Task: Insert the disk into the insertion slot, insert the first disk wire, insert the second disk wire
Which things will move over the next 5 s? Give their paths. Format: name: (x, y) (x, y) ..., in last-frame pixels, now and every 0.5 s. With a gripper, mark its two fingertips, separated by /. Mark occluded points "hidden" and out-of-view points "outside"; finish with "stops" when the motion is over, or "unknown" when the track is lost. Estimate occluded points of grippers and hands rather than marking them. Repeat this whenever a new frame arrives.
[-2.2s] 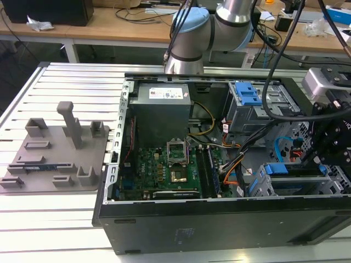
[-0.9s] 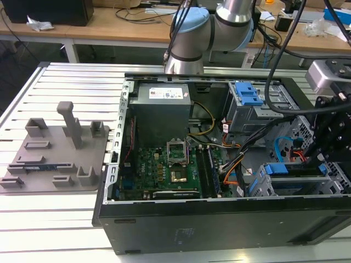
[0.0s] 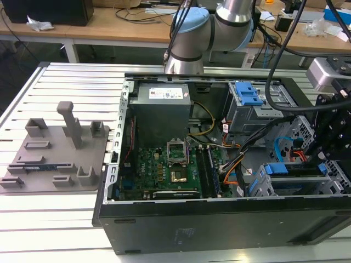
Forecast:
gripper: (312, 155)/(315, 162) (312, 155)/(315, 162) (312, 155)/(315, 162) (312, 151)/(315, 158) (313, 148)/(317, 154) (313, 147)/(318, 156) (311, 140)/(319, 152) (309, 137)/(317, 148) (302, 137)/(310, 148) (300, 139)/(307, 149) (298, 140)/(305, 150)

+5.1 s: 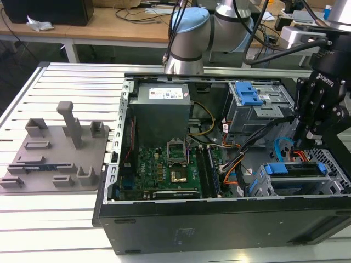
gripper: (299, 141)/(304, 148) (299, 142)/(304, 149) (298, 143)/(303, 150) (298, 143)/(303, 150) (297, 144)/(302, 150) (298, 147)/(300, 149) (299, 146)/(300, 148) (298, 145)/(299, 147) (297, 145)/(299, 147) (298, 148)/(299, 151) (298, 149)/(299, 152)

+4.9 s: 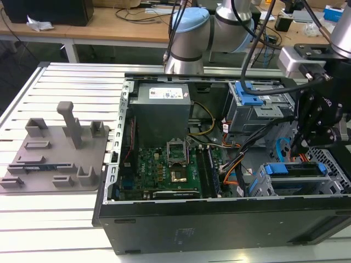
gripper: (298, 149)/(299, 152) (298, 151)/(299, 154) (299, 153)/(300, 155) (301, 153)/(302, 156) (302, 155)/(303, 158) (302, 156)/(304, 159) stops

